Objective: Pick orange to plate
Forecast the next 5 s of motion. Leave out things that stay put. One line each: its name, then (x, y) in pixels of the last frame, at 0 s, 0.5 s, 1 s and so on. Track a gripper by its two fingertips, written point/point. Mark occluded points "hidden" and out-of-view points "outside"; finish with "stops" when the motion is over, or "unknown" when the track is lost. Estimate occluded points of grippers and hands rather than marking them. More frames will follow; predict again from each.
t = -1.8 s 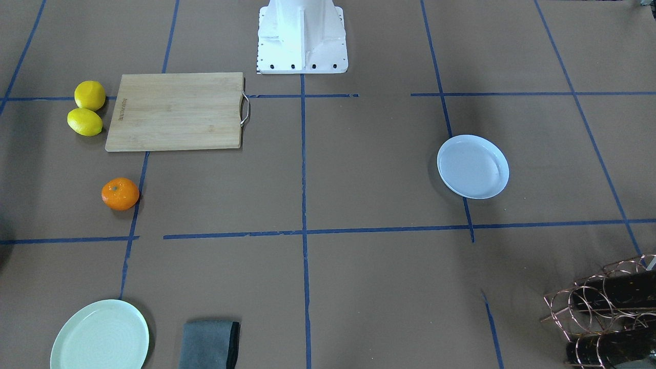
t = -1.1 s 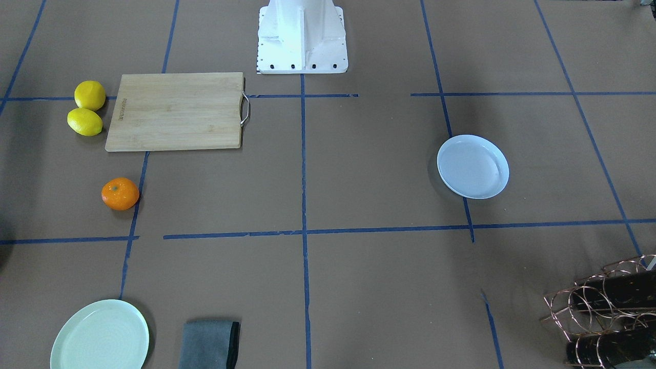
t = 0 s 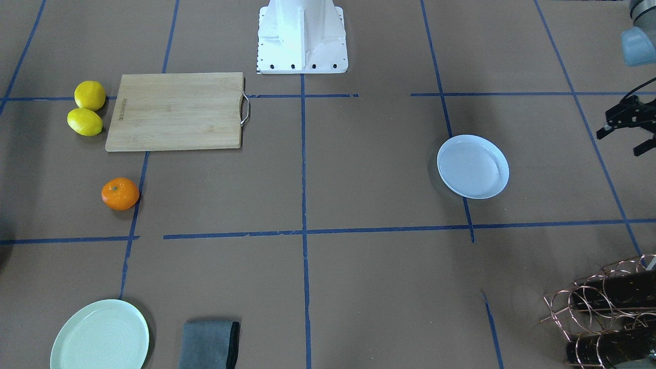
light blue plate: (473, 167) (473, 167) (473, 167) (470, 167) (456, 167) (413, 172) (366, 173) (321, 170) (295, 169) stops
robot's left gripper: (583, 166)/(549, 155) (524, 171)/(492, 165) (519, 176)/(489, 170) (509, 176)/(490, 172) (485, 171)/(484, 171) (447, 173)/(447, 173) (357, 163)/(357, 162) (330, 164)/(327, 164) (344, 163)/(323, 160) (352, 161)/(329, 157) (356, 162)/(332, 159)
robot's right gripper: outside outside outside outside outside outside outside outside outside (82, 179)/(47, 182) (127, 188)/(93, 186)

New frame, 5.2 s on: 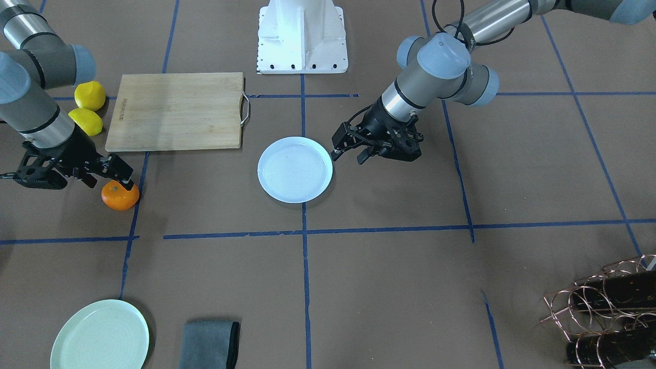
orange: (120, 194) (120, 194) (120, 194) (120, 194) (124, 193) (188, 177) (251, 161) (282, 157) (285, 164) (289, 170) (289, 170)
robot's left gripper: (356, 163)/(332, 159) (357, 162)/(332, 158) (360, 161)/(335, 157) (363, 161)/(338, 158) (364, 161)/(339, 158) (367, 154)/(342, 148) (390, 148)/(365, 142) (395, 148)/(371, 142) stops
robot's right gripper: (135, 190)/(101, 187) (136, 190)/(103, 186) (137, 193)/(103, 189) (139, 195)/(105, 191) (139, 196)/(109, 192) (182, 182)/(153, 181) (277, 156)/(249, 155) (303, 160)/(276, 159) (305, 170)/(277, 168) (305, 174)/(277, 172) (313, 170)/(279, 169)

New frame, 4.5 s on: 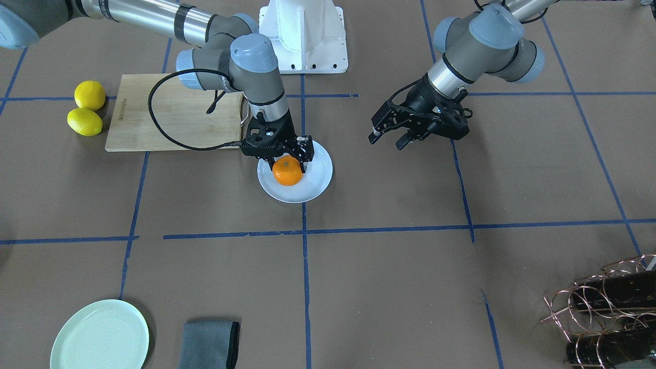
robot's left gripper: (395, 149)/(370, 142) (395, 148)/(370, 142) (402, 147)/(376, 139) (491, 150)/(463, 139) (630, 156)/(595, 141) outside outside outside outside outside outside
robot's right gripper: (305, 174)/(277, 172) (312, 170)/(279, 169) (279, 144)/(243, 144) (163, 139)/(123, 140) outside outside outside outside outside outside outside

